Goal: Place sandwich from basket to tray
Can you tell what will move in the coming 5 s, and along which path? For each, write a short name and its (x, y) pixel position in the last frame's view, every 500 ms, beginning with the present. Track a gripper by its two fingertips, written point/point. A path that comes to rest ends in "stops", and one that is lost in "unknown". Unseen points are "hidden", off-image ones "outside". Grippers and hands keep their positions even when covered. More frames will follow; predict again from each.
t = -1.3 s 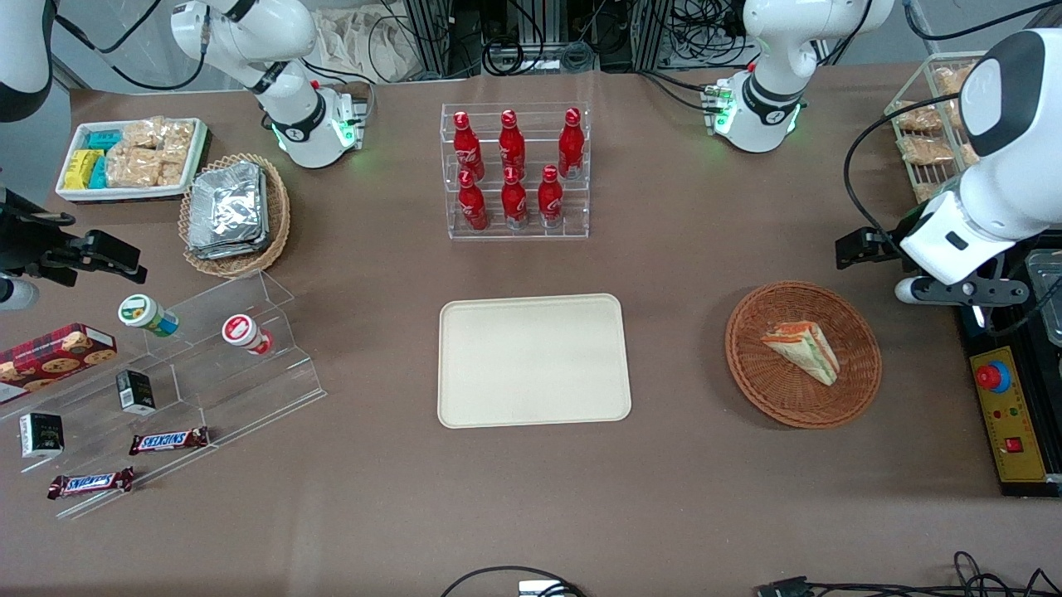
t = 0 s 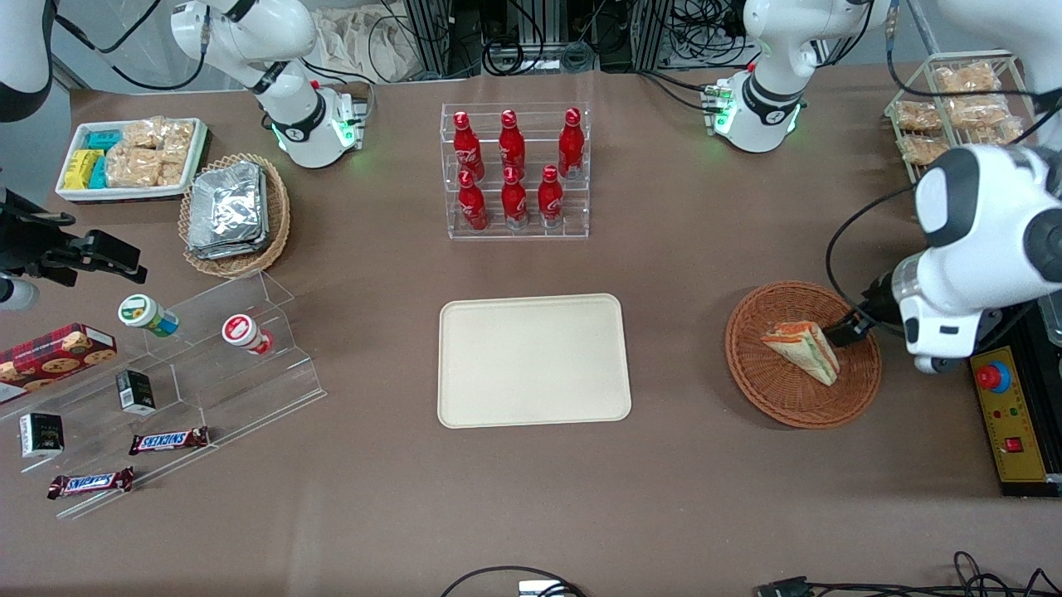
wrapped triangular sandwich: (803, 350) (803, 350) (803, 350) (803, 350) (802, 353) (782, 361) (717, 359) hidden hidden hidden (587, 362)
gripper: (829, 334)/(864, 299) (807, 352)/(837, 316) (795, 345)/(823, 311) (797, 354)/(822, 322) (805, 352)/(816, 339) (808, 358)/(813, 353) (729, 361)/(736, 357) (602, 337)/(609, 335) (589, 352)/(596, 352) (587, 354)/(600, 353) (591, 348)/(637, 344)

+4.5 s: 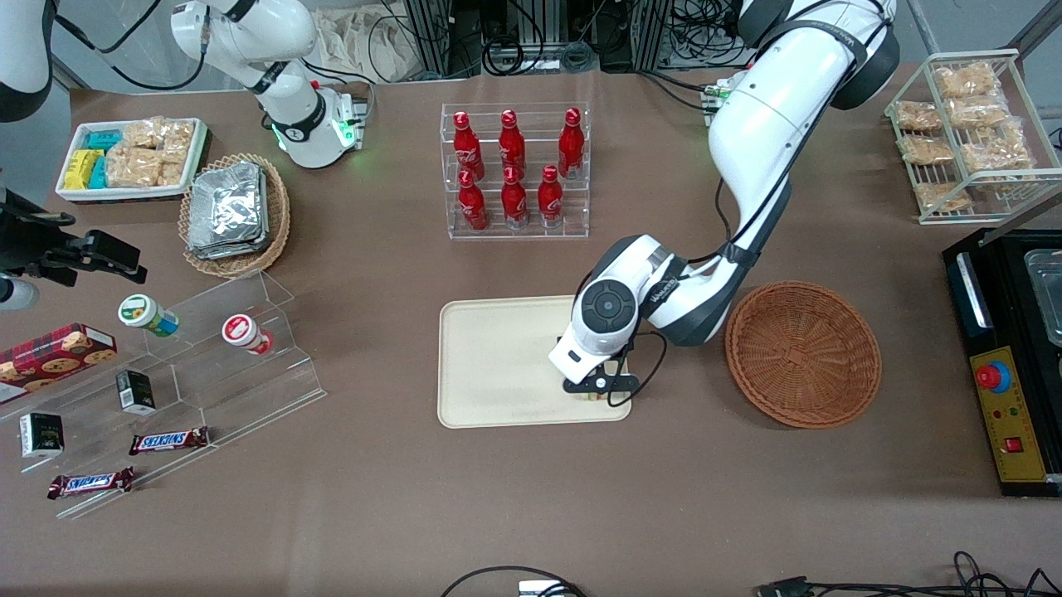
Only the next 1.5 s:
gripper: (587, 354)/(600, 353) (591, 348)/(637, 344) (654, 290)/(704, 288) (800, 272)/(857, 264)

